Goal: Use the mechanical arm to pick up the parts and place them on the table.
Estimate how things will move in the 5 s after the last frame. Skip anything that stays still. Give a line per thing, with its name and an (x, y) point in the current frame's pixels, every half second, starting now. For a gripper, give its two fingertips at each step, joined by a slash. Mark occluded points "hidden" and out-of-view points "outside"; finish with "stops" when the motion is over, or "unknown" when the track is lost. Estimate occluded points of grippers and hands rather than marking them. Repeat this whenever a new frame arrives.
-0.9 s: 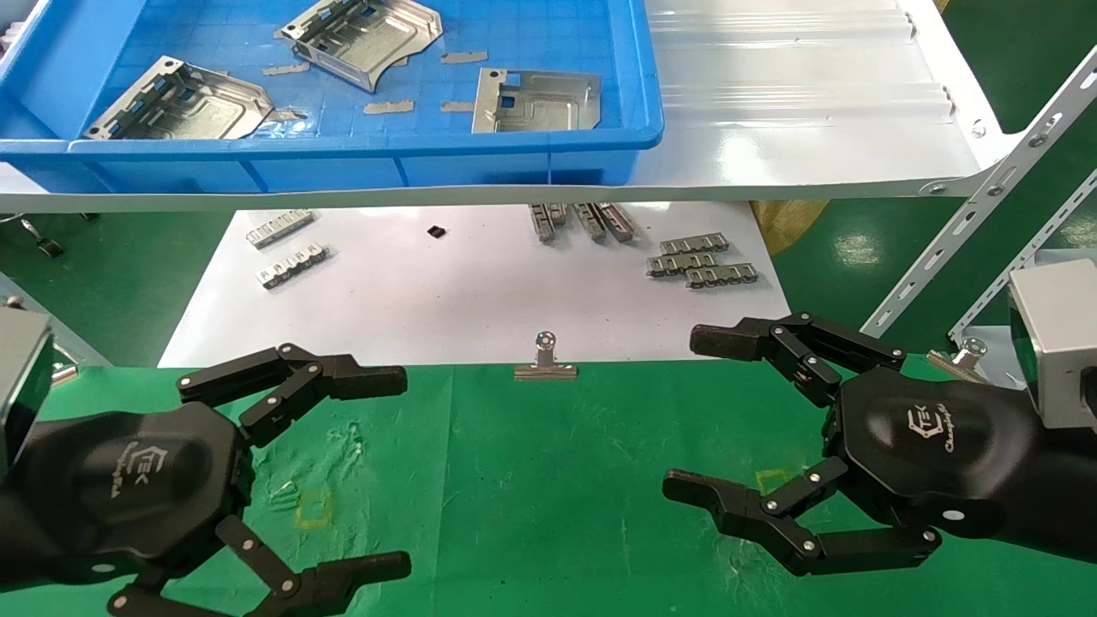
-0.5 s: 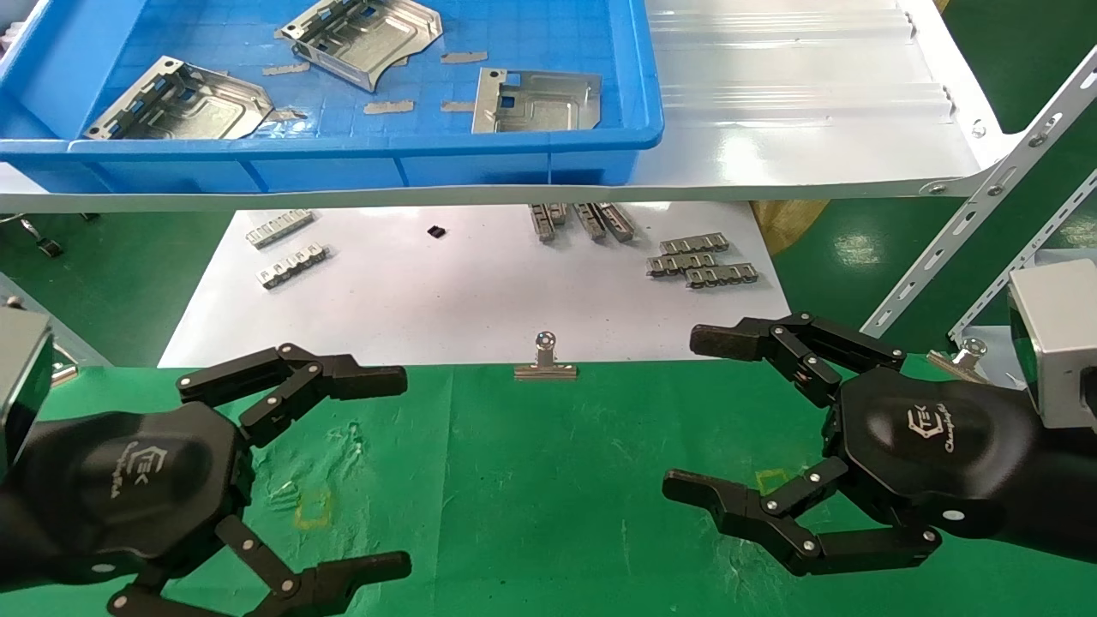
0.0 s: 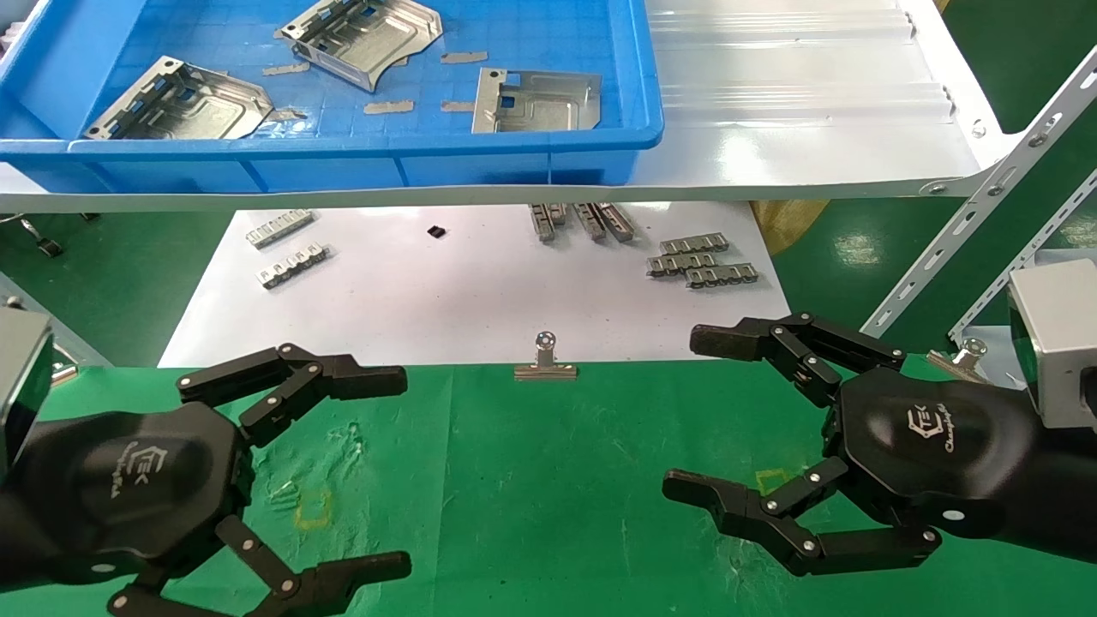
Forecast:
robot's left gripper: (411, 530)/(405, 382) (411, 530)/(405, 382) (411, 530)/(405, 382) (411, 530)/(405, 382) (411, 530)/(405, 382) (417, 464)/(406, 319) (419, 2)/outside outside (365, 10)/outside (337, 4)/outside outside
robot's right gripper: (731, 466)/(740, 352) (731, 466)/(740, 352) (731, 466)/(740, 352) (729, 463)/(738, 353) (720, 449)/(728, 361) (709, 420)/(713, 381) (708, 403)/(709, 395) (708, 402)/(709, 396) (708, 410)/(710, 388) (714, 437)/(721, 368) (727, 460)/(736, 355)

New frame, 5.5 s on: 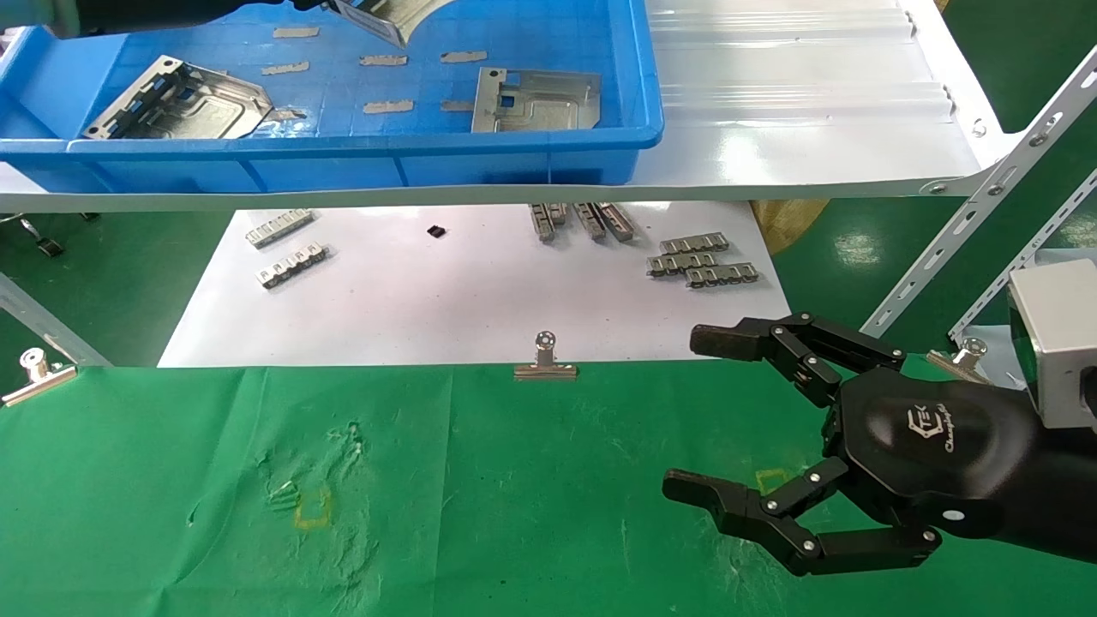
silver metal bracket: (387, 0) (406, 229) (337, 475) (289, 558) (296, 518) (300, 500) stops
robot's left gripper: outside (422, 64)/(418, 49) (355, 452)/(359, 438) (312, 486)/(315, 474) (318, 458)/(321, 443) (347, 447)/(349, 406) (354, 461)/(354, 385) (385, 468)/(380, 374) (408, 472)/(399, 367) (416, 490)/(406, 368) (412, 534)/(406, 385)

